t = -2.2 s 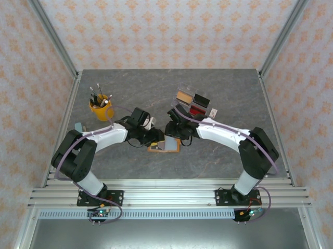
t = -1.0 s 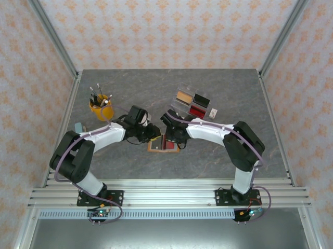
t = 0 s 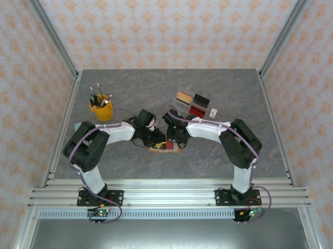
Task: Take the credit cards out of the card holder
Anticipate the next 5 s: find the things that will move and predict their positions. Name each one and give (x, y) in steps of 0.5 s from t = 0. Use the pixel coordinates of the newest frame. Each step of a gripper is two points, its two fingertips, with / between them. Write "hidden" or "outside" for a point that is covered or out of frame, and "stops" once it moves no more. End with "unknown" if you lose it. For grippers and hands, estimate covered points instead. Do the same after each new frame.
red credit card: (168, 142) (165, 141) (161, 140) (159, 138) (159, 131) (159, 123) (163, 116) (181, 112) (189, 112) (197, 112) (197, 111)
robot's left gripper: (163, 144)/(166, 142) (163, 143)/(164, 143) (161, 141)/(161, 141) (152, 137)/(153, 137) (153, 124)/(153, 123) (156, 119)/(156, 119) (154, 121)/(154, 121) (135, 132)/(149, 122) (131, 136)/(147, 129) (131, 130)/(147, 124) (133, 126)/(150, 121)
robot's right gripper: (172, 139)/(175, 140) (172, 139)/(175, 140) (172, 139)/(175, 140) (171, 138)/(175, 139) (167, 119)/(177, 124) (161, 112)/(164, 116) (164, 114)/(164, 114) (183, 107)/(183, 107) (200, 100)/(200, 100) (196, 103)/(196, 103) (195, 108)/(195, 108)

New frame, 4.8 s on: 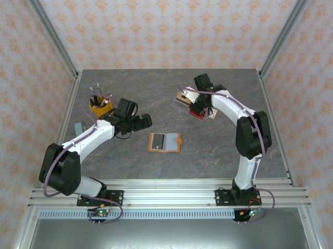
robot's left gripper: (132, 128)/(149, 123) (135, 127)/(151, 122) (137, 128)/(153, 122) (138, 129)/(153, 123) (136, 135)/(152, 128) (138, 143)/(153, 137) (147, 142)/(153, 139) (151, 142)/(153, 141) (151, 137)/(154, 136) (153, 140)/(154, 139) (153, 140)/(153, 140)
robot's right gripper: (194, 107)/(194, 107) (195, 106)/(195, 106) (194, 107)/(194, 107) (194, 106)/(196, 103) (190, 108)/(195, 105) (168, 135)/(173, 135) (163, 139)/(167, 140) (164, 137)/(167, 138) stops

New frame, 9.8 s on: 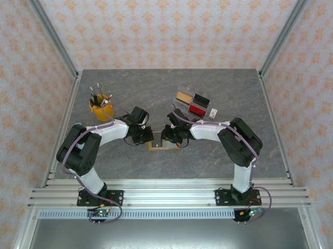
black credit card: (157, 140) (157, 139) (157, 139) (157, 139) (156, 140) (156, 139) (156, 139) (158, 139) (161, 139) stops
robot's right gripper: (162, 138)/(165, 139) (161, 136)/(163, 137) (160, 137)/(162, 137) (162, 137)/(162, 137) (165, 138)/(165, 138) (160, 135)/(164, 136) (159, 136)/(162, 137) (161, 136)/(161, 136) (166, 136)/(166, 136) (169, 136)/(169, 136) (166, 136)/(170, 137)

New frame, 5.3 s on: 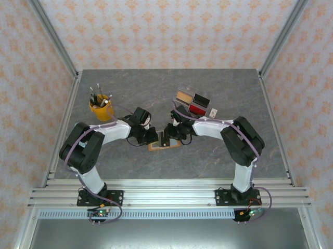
black credit card: (164, 139) (169, 135) (174, 132) (186, 117) (198, 97) (201, 97) (201, 99) stops
robot's left gripper: (156, 141)/(158, 141) (156, 141)/(158, 141) (153, 141)/(158, 139) (147, 132)/(160, 127) (127, 132)/(144, 128) (123, 133)/(141, 128) (124, 135)/(141, 129) (124, 135)/(142, 130) (125, 136)/(142, 131) (125, 138)/(142, 133) (124, 145)/(141, 139)
robot's right gripper: (166, 136)/(169, 137) (166, 137)/(167, 137) (174, 134)/(174, 134) (188, 116)/(188, 116) (199, 91)/(199, 91) (200, 96)/(200, 96) (201, 98)/(201, 98) (200, 97)/(200, 97) (199, 97)/(200, 95) (200, 94)/(204, 91) (191, 122)/(201, 121)

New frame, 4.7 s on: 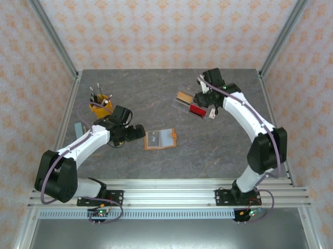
robot's left gripper: (125, 140)/(142, 135) (124, 148)/(140, 142) (120, 144)/(136, 137) (123, 144)/(138, 136) (139, 142)/(144, 138) (148, 140)/(151, 138) (149, 138)/(152, 136) (149, 138)/(153, 136) (150, 137)/(151, 136) (150, 138)/(154, 136) (156, 134)/(161, 130)
robot's right gripper: (200, 100)/(209, 97) (178, 129)/(189, 128) (155, 137)/(165, 135) (157, 140)/(164, 138) (159, 139)/(163, 138) (160, 139)/(162, 139) (160, 139)/(162, 139) (159, 139)/(162, 139) (159, 139)/(164, 139) (164, 130)/(173, 131) (169, 123)/(178, 125)

